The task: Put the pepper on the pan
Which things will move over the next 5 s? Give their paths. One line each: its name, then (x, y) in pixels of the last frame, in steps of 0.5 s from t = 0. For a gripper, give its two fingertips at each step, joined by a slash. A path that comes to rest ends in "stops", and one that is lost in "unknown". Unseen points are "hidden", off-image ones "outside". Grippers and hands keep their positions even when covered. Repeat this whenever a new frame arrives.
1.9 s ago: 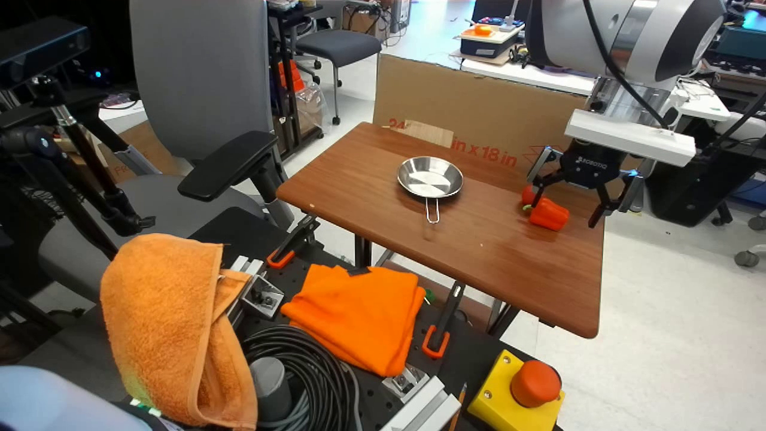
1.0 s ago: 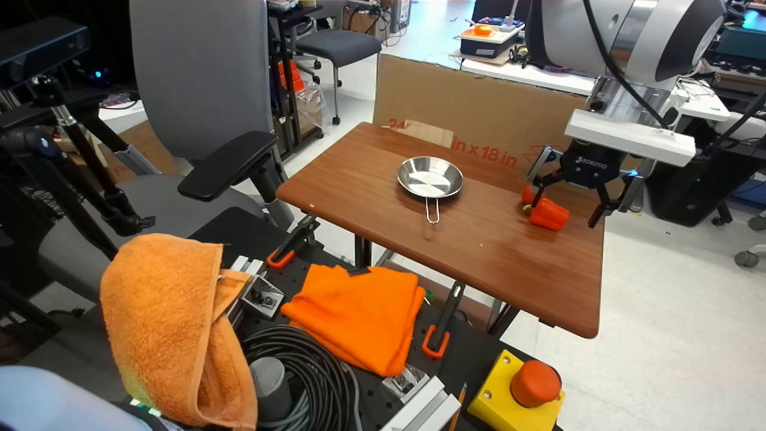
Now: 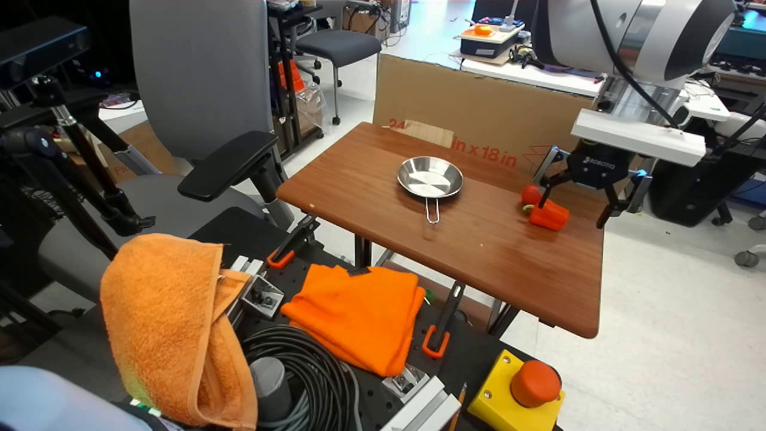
gripper: (596, 226)/(542, 208) (587, 211)/(536, 197) (574, 207)/(525, 193) (576, 209)/(526, 196) (584, 214)/(534, 200) (576, 230)/(527, 216) (577, 230)/(528, 215) (580, 225)/(532, 211) (576, 226)/(534, 214) (570, 226)/(538, 217) (574, 221)/(541, 212)

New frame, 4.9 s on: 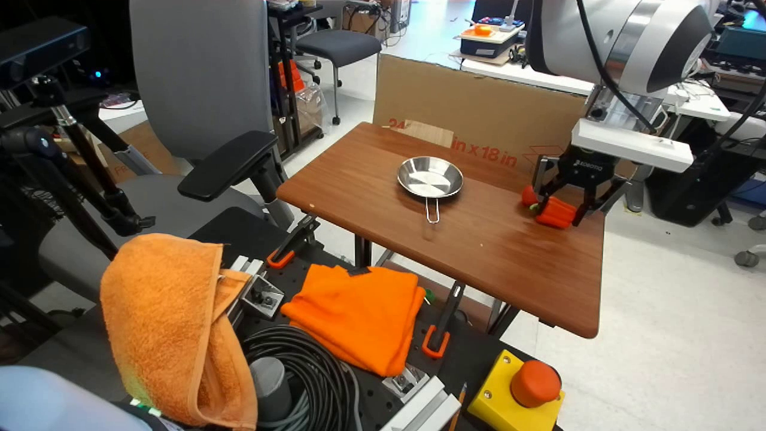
red bell pepper: (555, 213) (565, 182) (570, 154) (542, 142) (513, 141) (497, 140) (484, 141) (472, 146) (454, 143) (441, 138) (440, 139)
gripper: (572, 224)/(539, 214) (600, 187)/(564, 178) (585, 166)/(548, 156) (559, 154)/(523, 145) (531, 153)/(494, 145) (513, 148)/(477, 143) (501, 152)/(466, 149) (490, 155)/(455, 153) (471, 149)/(437, 150) (455, 142)/(423, 145) (456, 146)/(424, 148)

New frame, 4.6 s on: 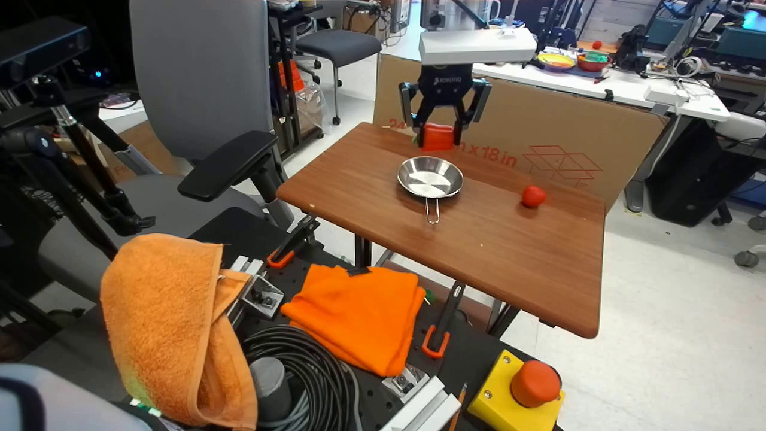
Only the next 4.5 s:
red bell pepper: (438, 136) (441, 139) (444, 142) (440, 152) (435, 163) (431, 172) stops
gripper: (454, 143)/(423, 145) (457, 146)/(425, 149) (460, 147)/(428, 149) (463, 147)/(430, 150) (474, 143)/(425, 147) stops

